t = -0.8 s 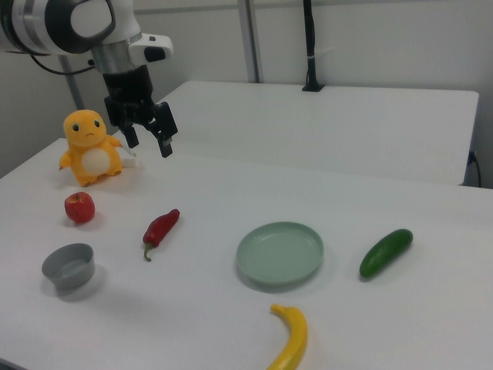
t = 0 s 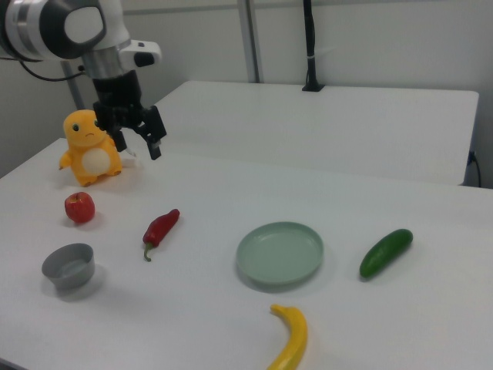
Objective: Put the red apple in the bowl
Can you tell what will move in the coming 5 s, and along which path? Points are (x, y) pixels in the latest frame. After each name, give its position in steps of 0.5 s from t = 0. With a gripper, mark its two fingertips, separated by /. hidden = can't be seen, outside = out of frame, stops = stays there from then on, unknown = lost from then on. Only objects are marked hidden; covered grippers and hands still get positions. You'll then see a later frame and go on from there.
red apple: (80, 207) (80, 207) (80, 207) (80, 207) (80, 207) (80, 207) (80, 207) (89, 191) (100, 174) (70, 197) (47, 226)
black robot gripper: (122, 150)/(156, 158) (92, 155)/(123, 164) (64, 161)/(92, 171) (50, 177)/(75, 187) (55, 184)/(79, 193) (61, 190)/(84, 198) (66, 197)/(90, 204) (76, 181)/(99, 189) (86, 162)/(108, 172) (55, 185)/(80, 192) (31, 213)/(59, 219)

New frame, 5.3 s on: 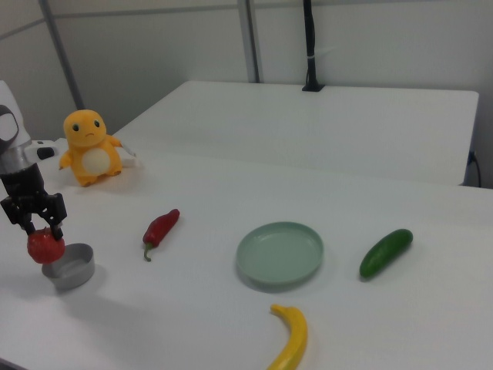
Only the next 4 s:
red apple: (46, 246) (54, 251) (61, 257) (63, 260) (63, 262) stops
black robot gripper: (31, 233)/(59, 238) (35, 236)/(64, 240) (40, 240)/(70, 241) (51, 228)/(80, 230) (66, 207)/(94, 212) (80, 187)/(108, 195) (101, 175)/(129, 185) (126, 171)/(154, 182) (146, 167)/(174, 179)

